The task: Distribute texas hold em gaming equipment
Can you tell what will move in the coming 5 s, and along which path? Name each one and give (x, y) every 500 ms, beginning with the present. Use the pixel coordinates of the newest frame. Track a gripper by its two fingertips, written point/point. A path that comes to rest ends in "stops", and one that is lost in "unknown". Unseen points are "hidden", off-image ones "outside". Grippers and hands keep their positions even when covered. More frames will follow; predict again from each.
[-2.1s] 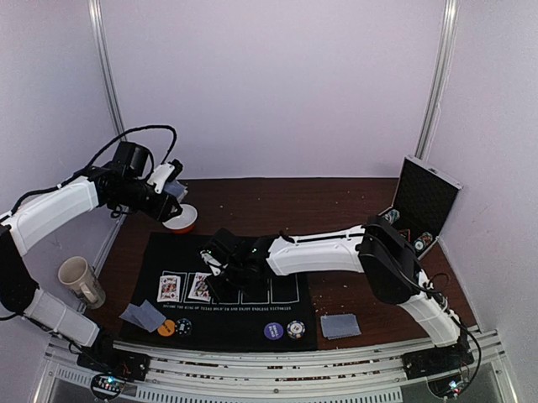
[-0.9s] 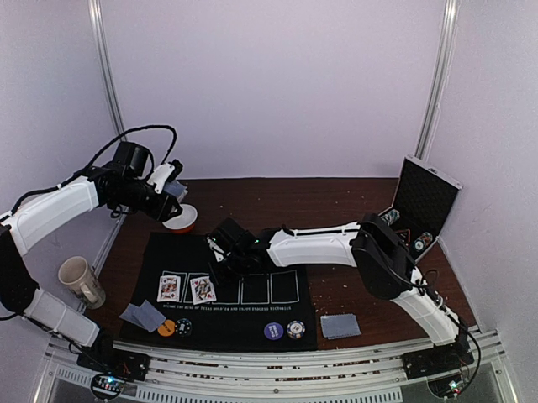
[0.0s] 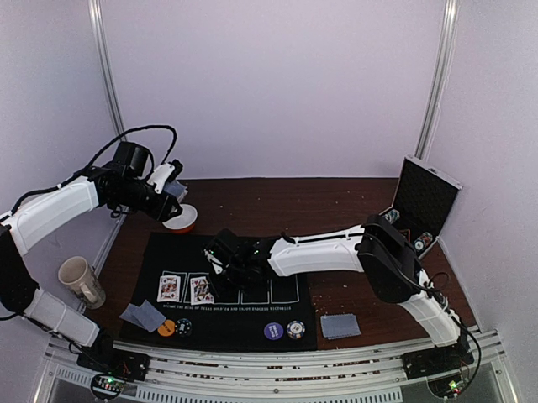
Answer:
deck of blue-backed cards: (174, 192) (174, 192) (176, 193) (199, 205) (219, 215) (218, 217) (217, 217) (217, 217) (203, 211) (180, 200) (177, 197)
ace of diamonds card: (174, 190) (174, 190) (176, 191) (199, 202) (219, 212) (218, 213) (218, 214) (224, 211) (242, 208) (253, 207) hidden
blue-backed playing card: hidden hidden hidden hidden hidden hidden hidden hidden (203, 209) (180, 197) (177, 195)
left gripper: (176, 192)/(178, 206) (176, 192)/(178, 206) (177, 193)/(180, 207) (196, 207)/(200, 221) (211, 219)/(218, 233) (210, 220)/(217, 233) (210, 221)/(216, 234) (208, 221)/(215, 234) (197, 215)/(203, 228) (179, 204)/(184, 215) (177, 201)/(181, 213)
right gripper: (215, 296)/(218, 296) (215, 294)/(217, 294) (220, 281)/(223, 281) (231, 236)/(233, 238) (238, 199)/(239, 204) (223, 205)/(225, 211) (221, 208)/(222, 213) (231, 208)/(232, 210) (248, 204)/(249, 206) (251, 231)/(253, 233) (235, 289)/(237, 291)

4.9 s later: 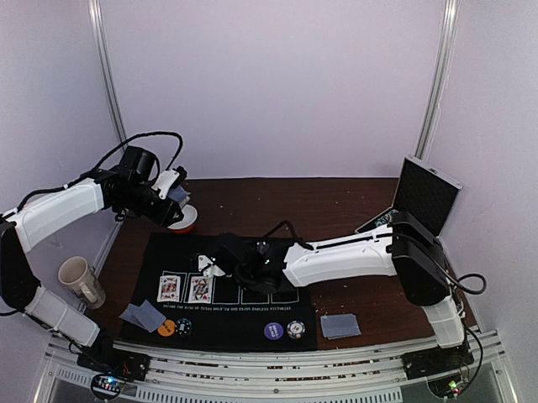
ace of diamonds card: hidden (215, 301) (217, 299) (222, 294) (224, 292) (224, 290) (225, 289) (225, 289) (226, 288) (226, 287) hidden
right gripper: (238, 281)/(240, 283) (228, 306)/(230, 308) (225, 304)/(227, 308) (222, 301)/(223, 306) (224, 299)/(225, 304) (223, 297)/(223, 304) (222, 296)/(221, 303) (222, 295)/(221, 303) (222, 292)/(222, 303) (224, 289)/(224, 300) (229, 288)/(230, 295)

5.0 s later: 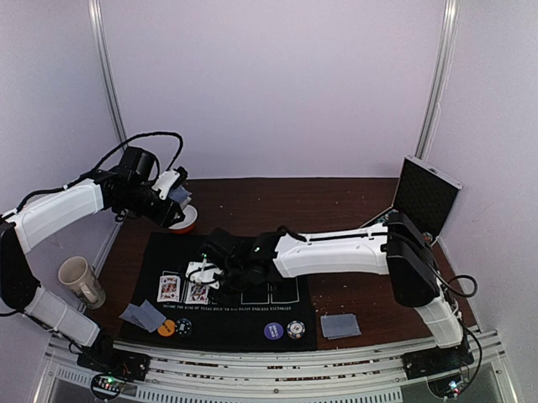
deck of blue-backed cards: (177, 197) (177, 197) (177, 197) (177, 197) (177, 197) (177, 197) (177, 197) (177, 196) (188, 200) (209, 215) (217, 224)
blue-backed playing card: (177, 195) (177, 195) (177, 195) (177, 195) (177, 195) (177, 195) (177, 194) (177, 194) (188, 196) (209, 212) (217, 222)
left gripper: (177, 201)/(182, 213) (177, 201)/(182, 213) (177, 201)/(182, 213) (177, 201)/(182, 213) (177, 201)/(182, 213) (177, 201)/(182, 213) (177, 201)/(182, 213) (177, 201)/(182, 213) (185, 205)/(193, 219) (203, 222)/(212, 235) (209, 230)/(218, 243)
right gripper: (230, 288)/(230, 295) (230, 262)/(232, 262) (228, 278)/(230, 278) (226, 282)/(228, 282) (239, 282)/(242, 282) (245, 288)/(247, 288) (243, 301)/(246, 301) (241, 303)/(243, 303) (254, 258)/(258, 260) (241, 223)/(244, 227) (222, 215)/(224, 221)

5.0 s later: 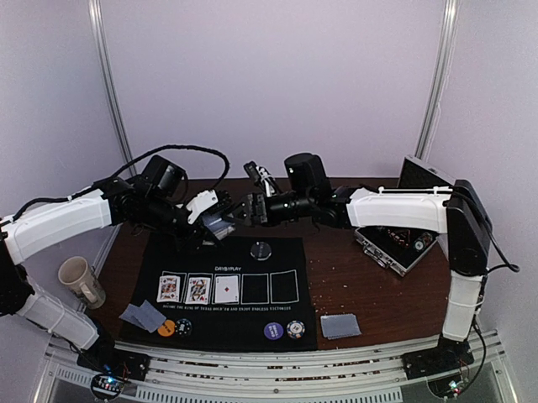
deck of blue-backed cards: (217, 224) (216, 225) (215, 224) (213, 224) (194, 211) (191, 208) stops
blue-backed playing card: (217, 222) (216, 222) (220, 217) (232, 211) (269, 234) (264, 289) (259, 298) (256, 291) stops
blue-backed playing card: hidden hidden hidden (213, 223) (194, 208) (191, 205) stops
left gripper: (209, 230)/(218, 243) (208, 231)/(216, 243) (207, 230)/(214, 242) (204, 229)/(210, 240) (190, 215)/(196, 227) stops
right gripper: (222, 215)/(224, 221) (222, 219)/(224, 223) (229, 219)/(230, 222) (244, 210)/(245, 212) (280, 226)/(281, 228) (268, 280)/(269, 281) (262, 293)/(263, 295) (258, 288)/(260, 290) (256, 284)/(258, 286) stops

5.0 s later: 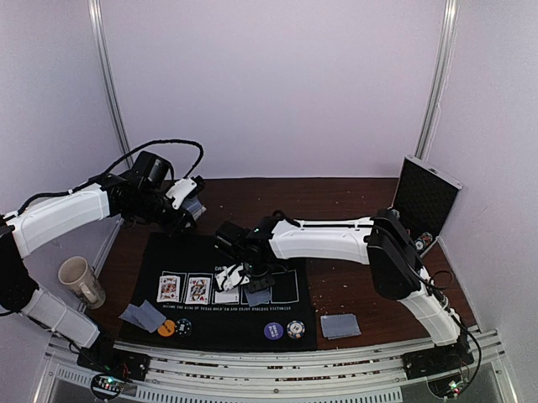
deck of blue-backed cards: (191, 207) (191, 207) (191, 207) (190, 206) (190, 206) (190, 206) (194, 207) (214, 220) (217, 222) stops
blue-backed playing card: (191, 205) (191, 205) (191, 204) (190, 203) (190, 203) (190, 203) (194, 205) (214, 217) (217, 219) stops
left gripper: (187, 212)/(193, 223) (187, 212)/(193, 223) (187, 211)/(193, 223) (187, 210)/(193, 222) (187, 210)/(192, 222) (187, 210)/(192, 222) (189, 211)/(197, 224) (207, 226)/(215, 238) (209, 229)/(218, 241) stops
right gripper: (256, 285)/(258, 289) (255, 281)/(256, 286) (273, 287)/(277, 289) (279, 300)/(282, 301) (274, 306)/(277, 307) (272, 306)/(276, 307) (286, 265)/(291, 266) (250, 215)/(251, 219) (225, 211)/(227, 216) (216, 216)/(219, 221) (221, 218)/(222, 222)

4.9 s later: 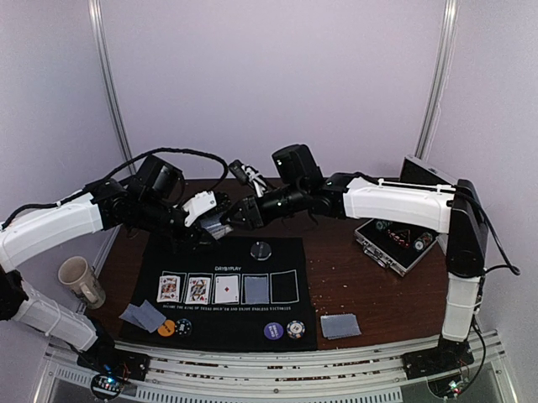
deck of blue-backed cards: (216, 224) (216, 224) (216, 225) (214, 223) (210, 220) (207, 218) stops
blue-backed playing card: (216, 221) (217, 220) (227, 220) (269, 216) (293, 267) (292, 288) (286, 290) stops
left gripper: (208, 231)/(215, 243) (208, 231)/(215, 243) (207, 231)/(214, 242) (206, 229)/(212, 240) (203, 226)/(209, 237) (201, 224)/(207, 234) stops
right gripper: (219, 218)/(221, 222) (225, 218)/(227, 221) (239, 217)/(240, 219) (279, 208)/(281, 210) (300, 254)/(301, 257) (295, 277)/(297, 280) (287, 282)/(288, 285) (283, 282)/(285, 285) (284, 280)/(286, 284) (281, 261)/(285, 266) (252, 210)/(255, 215)

